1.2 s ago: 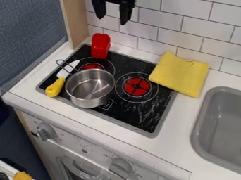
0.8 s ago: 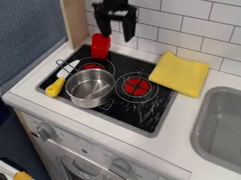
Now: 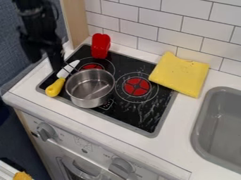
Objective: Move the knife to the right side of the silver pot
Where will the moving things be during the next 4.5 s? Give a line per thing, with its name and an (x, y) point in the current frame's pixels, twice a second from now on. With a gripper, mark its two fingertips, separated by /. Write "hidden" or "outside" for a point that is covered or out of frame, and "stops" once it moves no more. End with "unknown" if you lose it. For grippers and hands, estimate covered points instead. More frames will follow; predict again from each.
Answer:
toy knife with yellow handle: (61, 79) (62, 79) (62, 79) (60, 76) (49, 63) (46, 46) (87, 66) (127, 95) (141, 107) (140, 107)
silver pot with wire handle: (89, 87) (89, 87) (90, 87) (91, 86) (93, 85) (95, 85) (98, 86) stops
black robot gripper: (35, 62)/(58, 70) (30, 80)/(51, 89) (36, 86)/(56, 95) (40, 87)/(53, 92) (30, 76)/(44, 81) (24, 60)/(40, 65) (64, 81)/(79, 87) (105, 112)/(121, 120) (117, 122)/(138, 132) (115, 99)/(143, 114)

